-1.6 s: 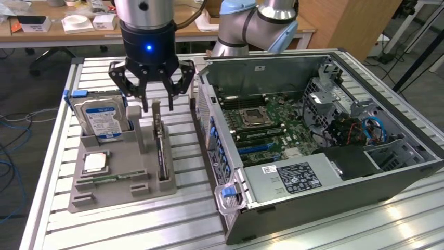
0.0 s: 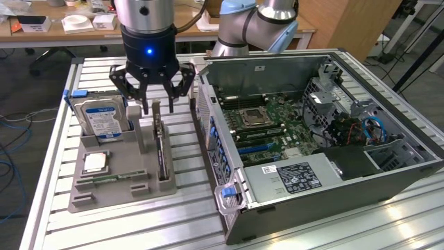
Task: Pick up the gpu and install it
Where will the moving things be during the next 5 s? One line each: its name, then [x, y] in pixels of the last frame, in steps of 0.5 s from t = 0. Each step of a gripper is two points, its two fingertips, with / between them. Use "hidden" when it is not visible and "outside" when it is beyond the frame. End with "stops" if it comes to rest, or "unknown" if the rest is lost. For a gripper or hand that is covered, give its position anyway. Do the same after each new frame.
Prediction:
gripper: [170, 111]/[147, 112] [170, 112]/[147, 113] [170, 113]/[147, 114] [170, 114]/[148, 116] [170, 115]/[148, 116] [171, 116]/[148, 117] [171, 116]/[148, 118] stops

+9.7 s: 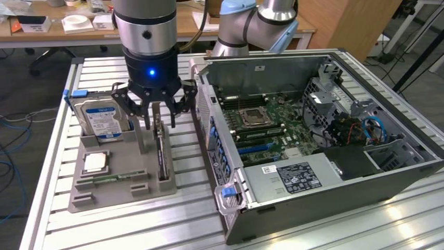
gripper: [172, 125]/[149, 127] [172, 126]/[149, 128] [172, 127]/[149, 129] [172, 128]/[150, 130] [172, 129]/[150, 131] [172, 130]/[150, 132] [172, 132]/[150, 133] [172, 133]/[150, 135] stops

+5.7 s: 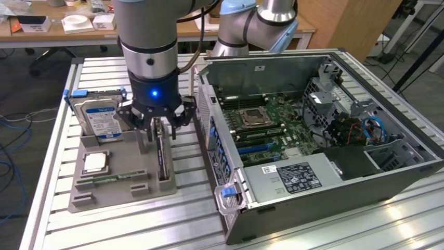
gripper: [173, 138]/[151, 140] [173, 139]/[152, 141] [173, 140]/[152, 142] [173, 141]/[152, 143] [172, 142]/[151, 144] [171, 144]/[150, 146] [170, 145]/[150, 147] [170, 147]/[150, 149] stops

